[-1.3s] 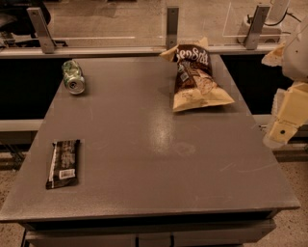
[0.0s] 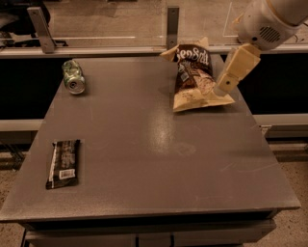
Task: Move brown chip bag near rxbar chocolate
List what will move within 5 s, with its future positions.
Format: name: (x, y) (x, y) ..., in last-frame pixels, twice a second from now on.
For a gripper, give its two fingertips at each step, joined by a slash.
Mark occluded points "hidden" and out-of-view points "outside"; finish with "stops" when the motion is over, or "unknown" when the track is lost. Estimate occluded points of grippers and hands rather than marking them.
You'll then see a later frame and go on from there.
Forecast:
brown Sea Salt chip bag: (196, 77) (196, 77) (196, 77) (195, 77) (192, 77) (191, 73) (196, 68) (201, 62) (183, 55) (152, 50) (120, 52)
robot gripper with yellow fingers: (218, 92)/(233, 27) (198, 93)/(213, 39) (177, 93)/(194, 51) (177, 97)/(192, 59) (178, 97)/(191, 68) (181, 90)/(190, 74) (188, 82)/(194, 71) (195, 74)/(200, 62) (180, 70)/(184, 55) (153, 68)/(156, 51) (124, 74)/(127, 54)

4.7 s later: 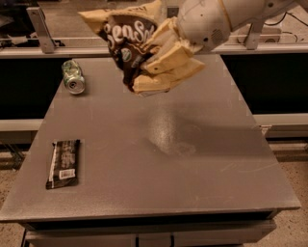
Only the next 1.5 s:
brown Sea Salt chip bag: (142, 48) (109, 54) (98, 57) (98, 58)
robot gripper with yellow fingers: (144, 68)/(147, 50) (114, 76)/(116, 56) (104, 80)/(105, 59) (103, 81)/(104, 59)

